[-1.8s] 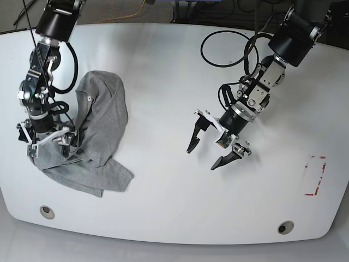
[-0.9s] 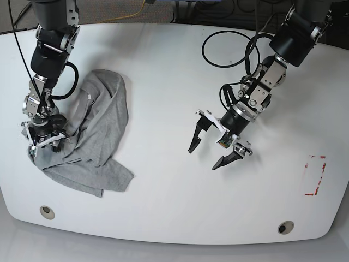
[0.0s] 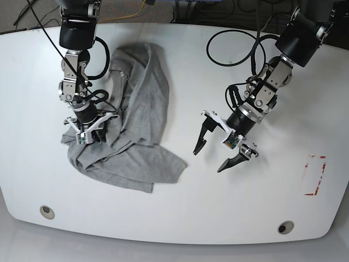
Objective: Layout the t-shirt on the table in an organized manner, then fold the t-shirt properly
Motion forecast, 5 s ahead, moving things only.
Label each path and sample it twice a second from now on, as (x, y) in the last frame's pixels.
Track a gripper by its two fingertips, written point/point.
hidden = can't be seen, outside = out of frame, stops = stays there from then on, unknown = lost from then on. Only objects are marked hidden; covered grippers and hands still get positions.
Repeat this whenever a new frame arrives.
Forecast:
grey t-shirt: (127, 123) (164, 107) (171, 111) (178, 113) (180, 114) stops
robot's left gripper: (218, 170)/(197, 155) (227, 170)/(205, 156) (239, 163)/(216, 151) (259, 151)/(236, 142) (257, 138)/(234, 129) (271, 135)/(246, 127) (276, 124)/(251, 117) stops
robot's right gripper: (104, 139)/(101, 139) (144, 127)/(140, 128) (150, 137)/(146, 139) (161, 139)/(158, 141) (170, 147)/(164, 151) (159, 173)/(146, 180) (140, 148)/(119, 154) (141, 107)/(121, 110) (149, 85)/(131, 91) (145, 78)/(127, 86) (138, 73)/(120, 81)

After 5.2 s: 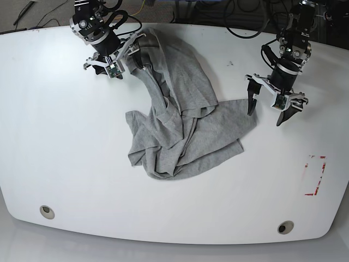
robot's left gripper: (277, 126)/(252, 118) (277, 126)/(252, 117) (277, 126)/(252, 117) (287, 129)/(262, 121) (276, 123)/(253, 112) (272, 113)/(249, 103) (270, 109)/(249, 100) (258, 110)/(237, 99) (262, 118)/(241, 108) (257, 124)/(237, 114) (249, 125)/(238, 120)
robot's right gripper: (140, 69)/(122, 77) (140, 64)/(124, 72) (139, 66)/(132, 69) (143, 66)/(142, 67) stops

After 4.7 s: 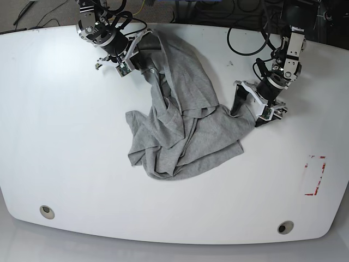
grey t-shirt: (183, 114) (182, 114) (181, 116) (181, 121) (178, 129) (177, 137) (173, 144) (179, 165) (189, 188) (192, 207) (188, 227)
robot's left gripper: (254, 125)/(234, 115) (247, 125)/(241, 122) (247, 126)/(245, 125) (270, 144)/(269, 144) (281, 165)/(279, 164) (298, 173)/(296, 172) (296, 167)/(294, 166) (312, 201)/(310, 200) (324, 230)/(321, 230) (328, 261)/(326, 261) outside
robot's right gripper: (142, 68)/(141, 69) (142, 68)/(141, 69) (136, 71)/(134, 72) (117, 98)/(115, 99) (91, 119)/(89, 120) (73, 140)/(71, 140) (62, 153)/(60, 154) (55, 174)/(53, 175) (38, 208)/(36, 209) (40, 242)/(38, 242) outside

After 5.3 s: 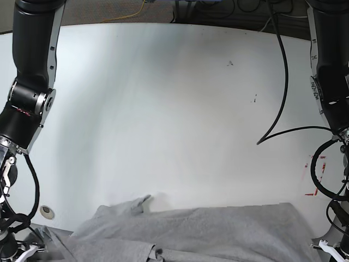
grey t-shirt: (188, 240) (184, 223) (181, 205) (178, 189) (180, 180) (182, 171) (188, 166) (197, 170) (209, 176) (206, 172) (205, 172)
robot's left gripper: outside outside outside outside (334, 226)/(332, 225) (307, 230)/(305, 229) (297, 213)/(295, 212) (306, 219)/(304, 219) (323, 229)/(312, 227) (336, 228)/(313, 225) (335, 203)/(311, 197)
robot's right gripper: outside outside (1, 238)/outside outside (8, 210)/(7, 210) (40, 221)/(39, 221) (60, 216)/(59, 216) (75, 226)/(74, 226) (83, 241)/(61, 242) (81, 235)/(53, 238) (91, 205)/(61, 211)

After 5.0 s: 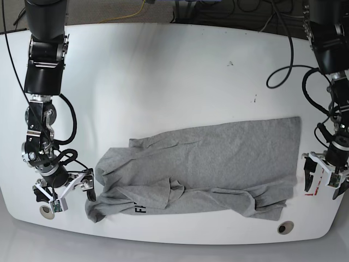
grey t-shirt: (204, 172) (204, 172) (204, 172) (204, 172) (204, 172) (204, 172) (189, 157) (173, 136) stops
robot's left gripper: (334, 201)/(310, 195) (324, 179)/(299, 171) (322, 178)/(297, 170) (320, 171)/(295, 164) (323, 166)/(297, 158) (322, 160)/(297, 152) (315, 151)/(290, 142) (308, 136)/(282, 128) (301, 118)/(276, 109) (289, 112)/(266, 104) (287, 111)/(265, 104)
robot's right gripper: (91, 204)/(61, 209) (103, 180)/(75, 181) (112, 166)/(85, 163) (120, 160)/(95, 156) (124, 160)/(108, 158) (116, 154)/(116, 154) (94, 127)/(93, 127) (90, 97)/(89, 97) (89, 92)/(89, 92) (89, 96)/(88, 96) (89, 96)/(88, 96)

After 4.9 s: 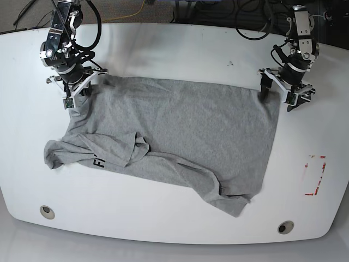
robot's left gripper: (287, 111)/(265, 104) (275, 107)/(267, 104) (271, 105)/(270, 105) (272, 107)/(272, 107) (275, 108)/(274, 108) (275, 108)/(274, 108) (275, 110)/(275, 109) (275, 110)/(275, 109) (278, 110)/(277, 110) (283, 119)/(283, 118) (287, 146)/(287, 146)
robot's right gripper: (89, 96)/(88, 96) (89, 97)/(88, 97) (89, 98)/(88, 98) (84, 102)/(64, 102) (68, 117)/(51, 112) (64, 116)/(52, 108) (75, 114)/(63, 106) (85, 114)/(76, 109) (80, 109)/(79, 109) (69, 117)/(68, 117) (69, 121)/(68, 121)

